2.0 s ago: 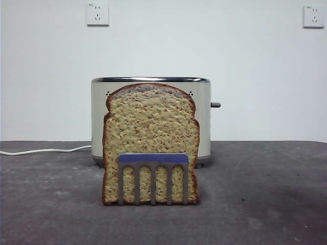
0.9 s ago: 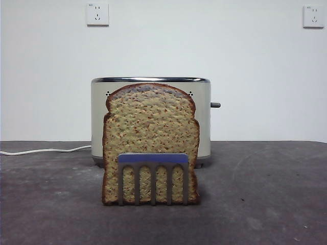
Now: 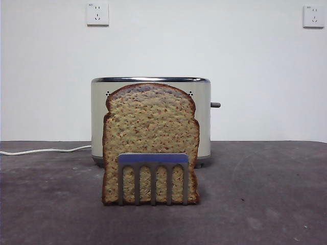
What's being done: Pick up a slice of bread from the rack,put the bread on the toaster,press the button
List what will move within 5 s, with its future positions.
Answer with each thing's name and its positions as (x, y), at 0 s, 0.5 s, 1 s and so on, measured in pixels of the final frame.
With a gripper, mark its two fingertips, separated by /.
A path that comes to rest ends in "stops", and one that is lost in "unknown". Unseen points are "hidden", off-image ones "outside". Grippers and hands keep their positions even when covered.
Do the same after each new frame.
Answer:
slice of multigrain bread: (151, 145) (151, 145) (151, 145) (151, 145) (151, 145) (155, 70) (143, 11) (142, 28) (146, 50) (143, 62) (150, 81)
left gripper: outside outside (154, 77)/(153, 75) (154, 99)/(152, 96) (153, 105)/(152, 103) (156, 33)/(155, 31) outside (139, 2)/(139, 1) (144, 28)/(144, 27) (143, 41)/(143, 40) (151, 49)/(151, 49)

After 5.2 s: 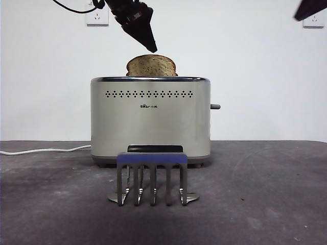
slice of multigrain bread: (152, 87) (152, 87) (152, 87) (152, 87) (152, 106) (152, 107) (152, 105) (152, 94) (152, 86) stops
gray toaster lever: (216, 107) (216, 107) (216, 107) (216, 107) (216, 127) (216, 129) (216, 124) (216, 114) (216, 106) stops
right gripper: (296, 19)/(295, 17) (236, 45)/(236, 43) (223, 84)/(223, 83) (218, 99)/(218, 98) (213, 123)/(213, 121) (212, 125)/(212, 123) (213, 121)/(213, 119) outside outside outside outside

